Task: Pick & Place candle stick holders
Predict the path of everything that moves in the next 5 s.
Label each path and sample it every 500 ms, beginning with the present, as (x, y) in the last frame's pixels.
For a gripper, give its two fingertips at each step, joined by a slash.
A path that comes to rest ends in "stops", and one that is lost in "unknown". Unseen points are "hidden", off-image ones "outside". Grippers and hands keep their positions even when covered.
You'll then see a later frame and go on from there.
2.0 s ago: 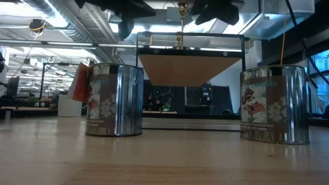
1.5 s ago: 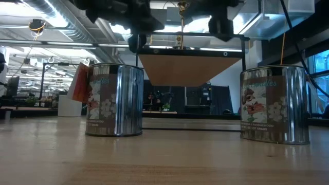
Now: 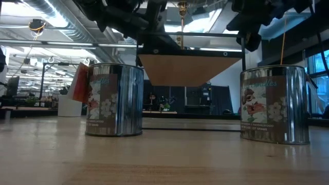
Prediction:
robot's left gripper: (179, 50)/(179, 50) (182, 48)/(182, 48) (182, 47)/(182, 47) (182, 47)/(182, 47) (187, 39)/(187, 39) (193, 46)/(193, 46) (188, 49)/(188, 49) (190, 32)/(190, 32) outside outside outside
robot's right gripper: (227, 29)/(227, 29) (226, 29)/(226, 29) (226, 29)/(226, 29) (226, 29)/(226, 29) (226, 30)/(226, 30) (227, 31)/(227, 31) (227, 30)/(227, 30) (229, 28)/(229, 28) outside outside outside

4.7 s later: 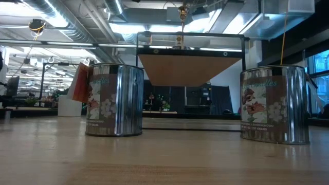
robot's right gripper: outside outside outside outside (307, 13)/(286, 35) (288, 28)/(281, 60) (261, 46)/(280, 72) (268, 48)/(286, 74) (270, 57)/(289, 77) (260, 43)/(273, 73) outside/(229, 31)

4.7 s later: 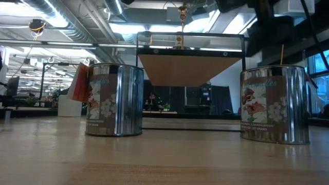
silver candle tin with floral label: (275, 105) (275, 105) (275, 105) (275, 105) (275, 105) (275, 105) (273, 104) (270, 104) stops
robot's right gripper: (232, 11)/(249, 59) outside outside/(273, 12) (276, 15)/(310, 33) (255, 35)/(272, 53) (265, 55)/(274, 69) (271, 72)/(277, 79) (261, 71)/(268, 82) (256, 67)/(264, 82) (257, 66)/(264, 81) (275, 85)/(275, 91)

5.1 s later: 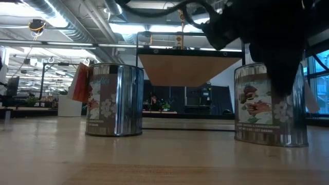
silver candle tin with floral label: (270, 104) (264, 105) (263, 104) (263, 104) (263, 104) (262, 104) (304, 84) (321, 16) (280, 0) (241, 2) (240, 2)
wooden shelf with black metal frame: (190, 78) (187, 78) (182, 79) stops
robot's left gripper: outside outside outside outside outside outside outside outside outside (121, 52)/(121, 52) (132, 56)/(132, 56)
robot's right gripper: (281, 95)/(279, 97) (268, 104)/(267, 103) (264, 103)/(260, 104) (275, 127)/(272, 119) (267, 129)/(268, 121) (260, 126)/(264, 120) outside/(314, 117) outside (272, 1)/(285, 19) (232, 2)/(248, 18) (230, 4)/(246, 19)

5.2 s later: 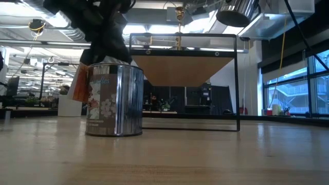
silver candle tin with floral label: (239, 3) (235, 5) (230, 7) (226, 10) (222, 15) (218, 21) (214, 27) (211, 30) (211, 32) stops
gold candlestick holder: (179, 31) (181, 31) (184, 31) (186, 31) stops
wooden shelf with black metal frame: (182, 79) (187, 78) (191, 78) (195, 78) (196, 78) stops
robot's left gripper: (131, 62)/(131, 62) (135, 61)/(135, 61) (136, 60)/(136, 60) (146, 59)/(146, 58) (146, 57)/(146, 57) (143, 54)/(143, 53) (143, 53)/(143, 53) (143, 51)/(143, 51) stops
robot's right gripper: (229, 3)/(245, 19) (228, 4)/(244, 19) (221, 4)/(238, 20) (215, 10)/(233, 25) (207, 14)/(228, 28) (202, 30)/(224, 41) (199, 30)/(221, 42) (198, 40)/(220, 49) stops

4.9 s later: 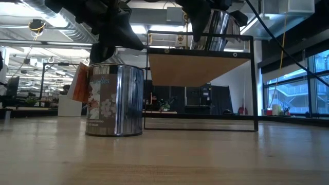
silver candle tin with floral label: (211, 33) (208, 37) (210, 39) (209, 39) (207, 39) stops
robot's left gripper: (142, 49)/(142, 49) (142, 49)/(142, 49) (142, 48)/(142, 48) (143, 44)/(143, 43) (142, 32)/(142, 32) (139, 20)/(139, 19) outside outside outside outside outside
robot's right gripper: (197, 42)/(220, 51) (197, 40)/(220, 50) (200, 39)/(223, 48) (192, 11)/(215, 26) outside outside outside outside outside outside outside

